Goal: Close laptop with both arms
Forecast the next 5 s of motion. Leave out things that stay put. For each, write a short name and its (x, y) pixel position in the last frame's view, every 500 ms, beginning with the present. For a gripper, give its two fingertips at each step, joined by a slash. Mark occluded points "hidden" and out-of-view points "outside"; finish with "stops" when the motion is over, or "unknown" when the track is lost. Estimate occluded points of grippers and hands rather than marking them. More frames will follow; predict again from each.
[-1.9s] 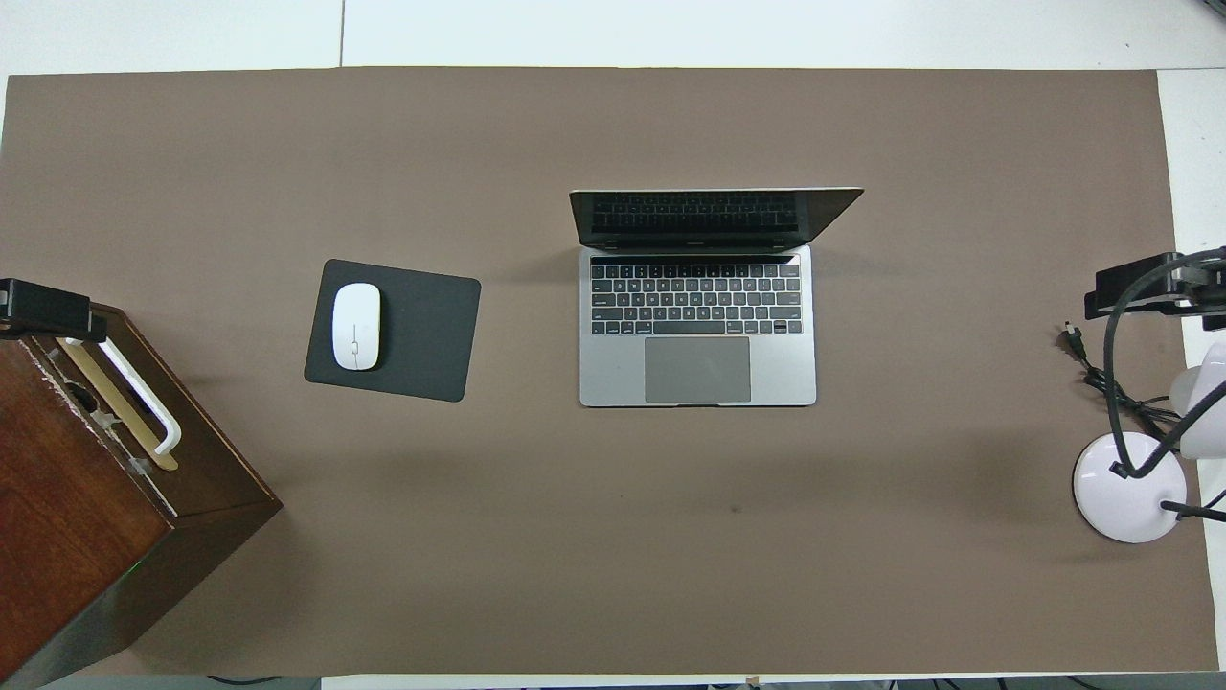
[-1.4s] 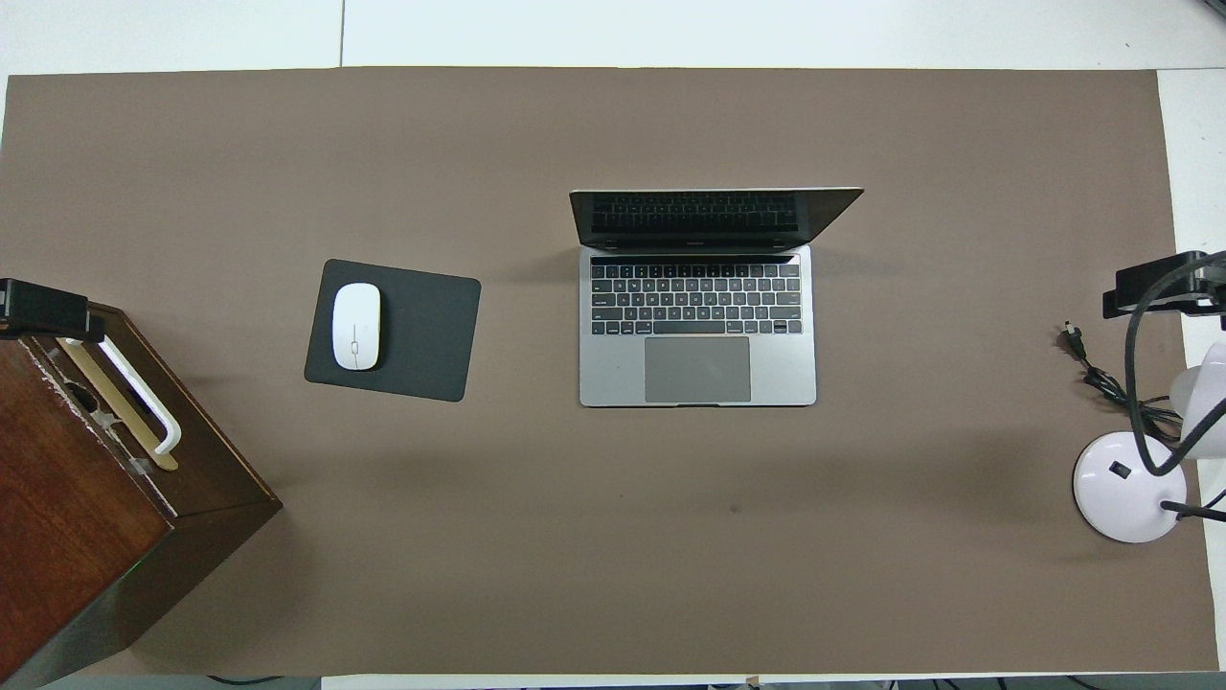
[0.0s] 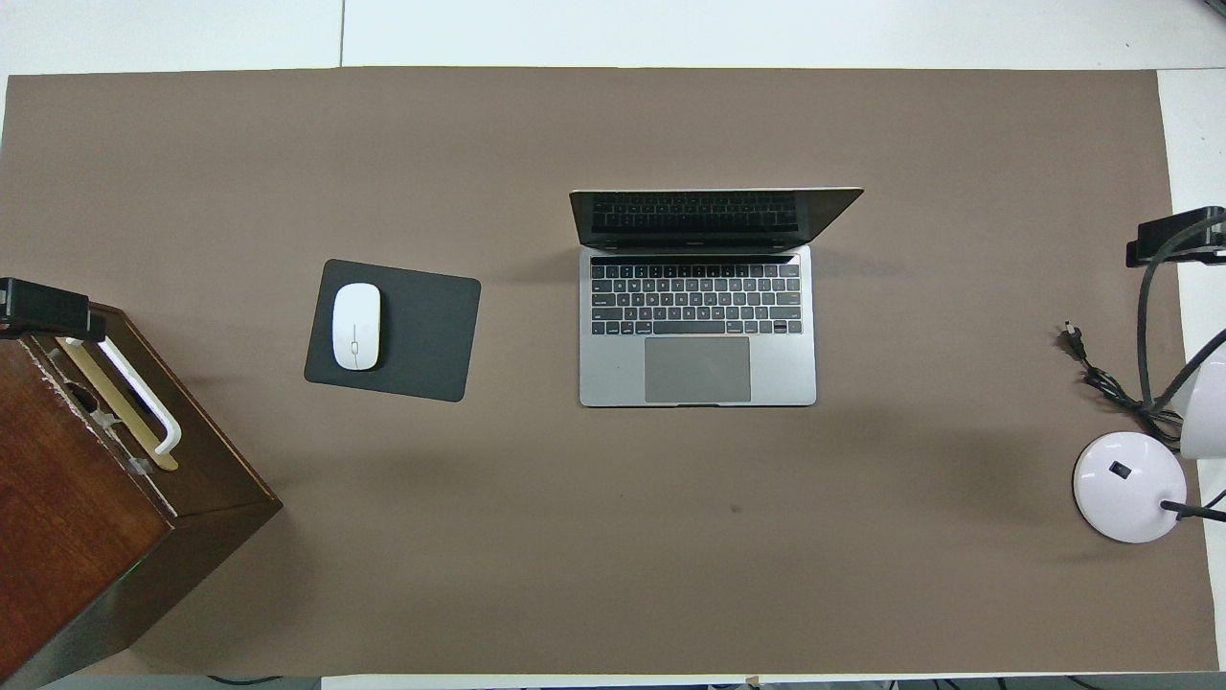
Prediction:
robot's left gripper: (91, 327)/outside (72, 331)/(34, 335) (53, 328)/(52, 328) (99, 319)/(98, 319) (195, 326)/(195, 326) (310, 345)/(310, 345) (439, 364)/(438, 364) (540, 383)/(540, 383) (570, 380)/(569, 380) (586, 379)/(586, 379) (598, 382)/(597, 382)
robot's right gripper: outside/(1137, 255) outside/(1149, 233) outside/(1161, 213) (1213, 116)/(1113, 112) (1130, 37)/(1058, 36) (1001, 2)/(1000, 3) outside (853, 11)/(852, 11) (781, 39)/(781, 39) (749, 65)/(748, 65) (749, 72)/(748, 72)

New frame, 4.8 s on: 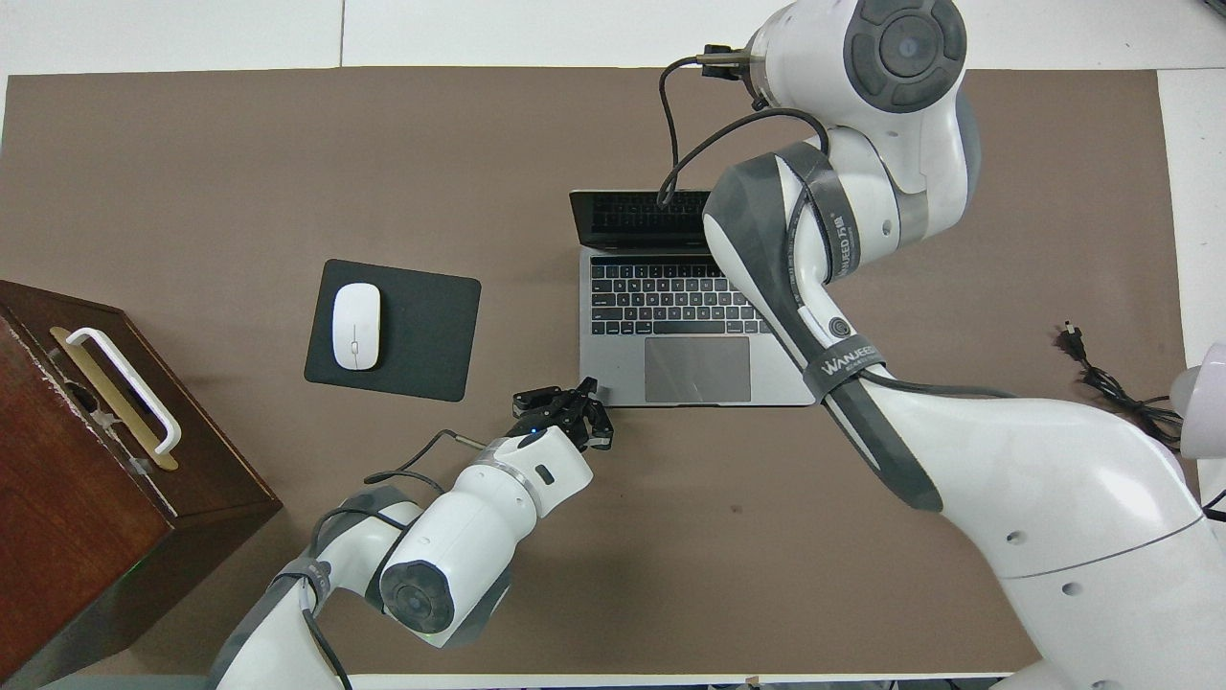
silver laptop: (701, 295) (701, 295) (701, 295) (701, 299) (701, 312) (701, 322) stops
robot's right gripper: (748, 68)/(747, 68) (749, 87)/(748, 86) (746, 117)/(745, 117) (746, 170)/(745, 170) (746, 225)/(745, 225) (733, 270)/(732, 270) (720, 287)/(720, 287) stops

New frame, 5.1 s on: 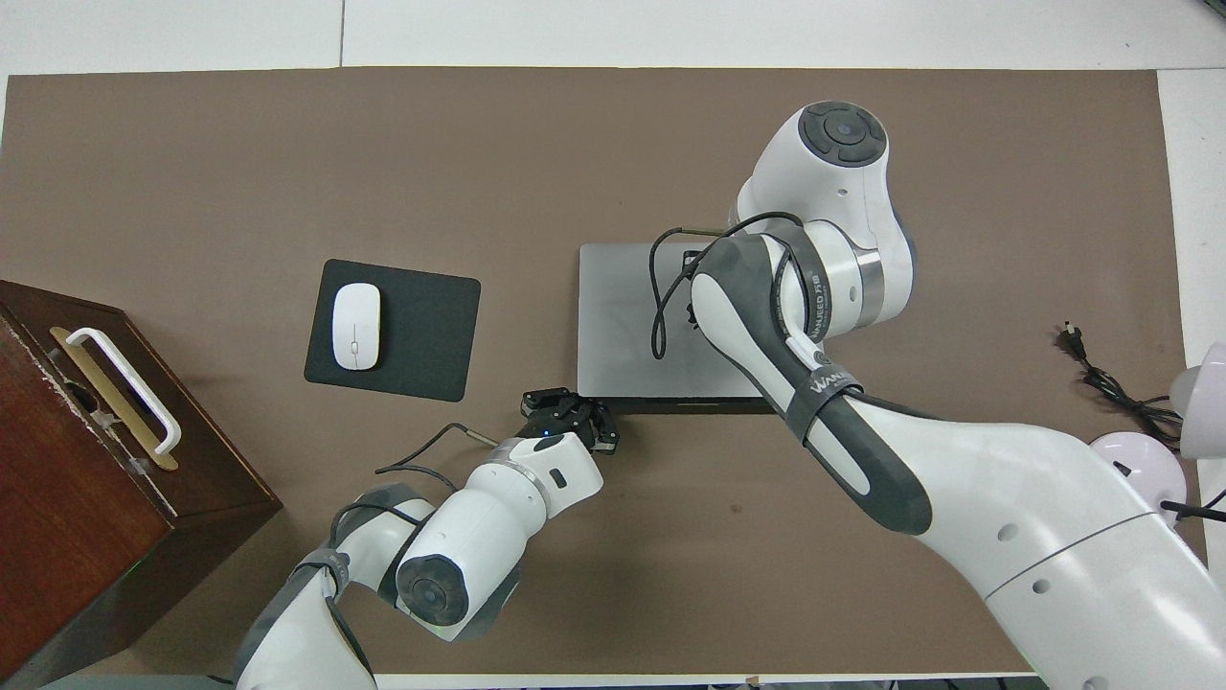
robot's left gripper: (599, 384)/(599, 383) (599, 384)/(599, 383) (599, 384)/(599, 383) (597, 382)/(597, 382) (594, 380)/(593, 380) (588, 386)/(587, 386) (575, 408)/(574, 407) (537, 431)/(536, 430) (487, 418)/(486, 417) (431, 400)/(420, 398) (382, 379)/(303, 367)
robot's right gripper: (717, 296)/(717, 296) (717, 296)/(716, 295) (781, 234)/(780, 234) (1028, 164)/(1027, 164) (1186, 187)/(1124, 182) (1168, 238)/(1074, 231) (1110, 285)/(1016, 277) (1111, 281)/(1015, 276) (1148, 270)/(1044, 266) (1158, 268)/(1053, 264) (1159, 268)/(1054, 264)

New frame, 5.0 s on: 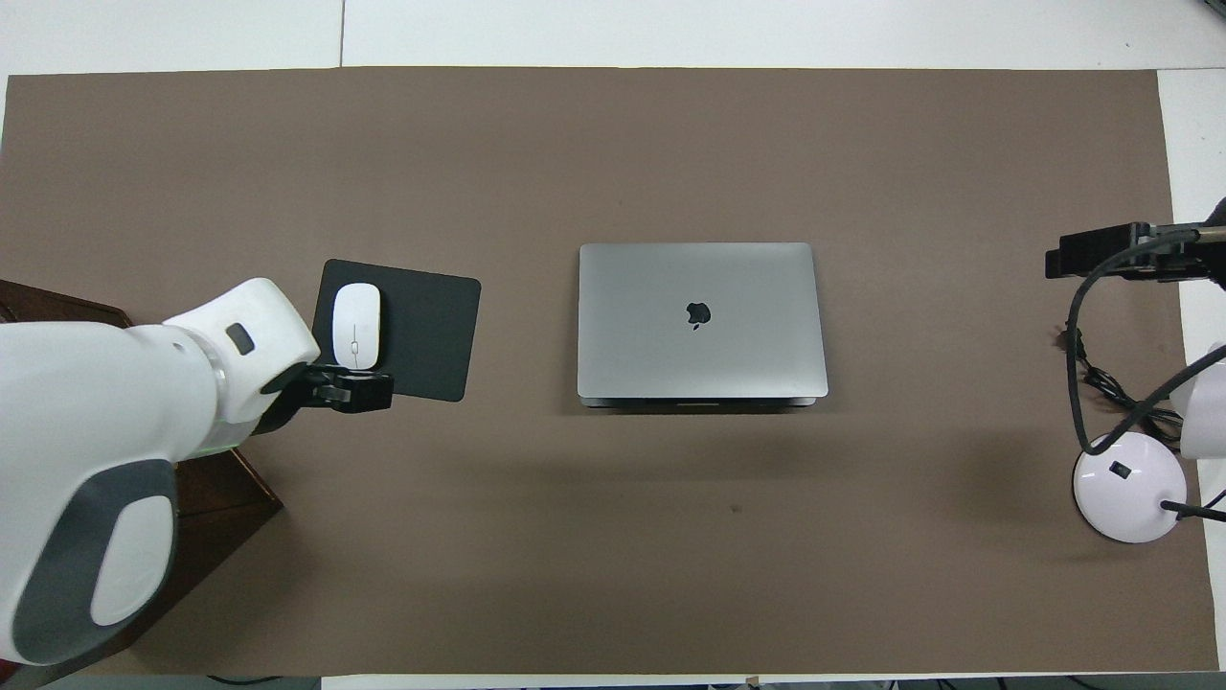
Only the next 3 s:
robot's left gripper: (378, 377)/(298, 366) (269, 350)/(180, 350) (163, 329)/(71, 343) (95, 303)/outside (84, 307)/outside (122, 296)/(22, 310) (124, 296)/(24, 306)
robot's right gripper: (1159, 268)/(1054, 264) (1172, 270)/(1064, 268) stops

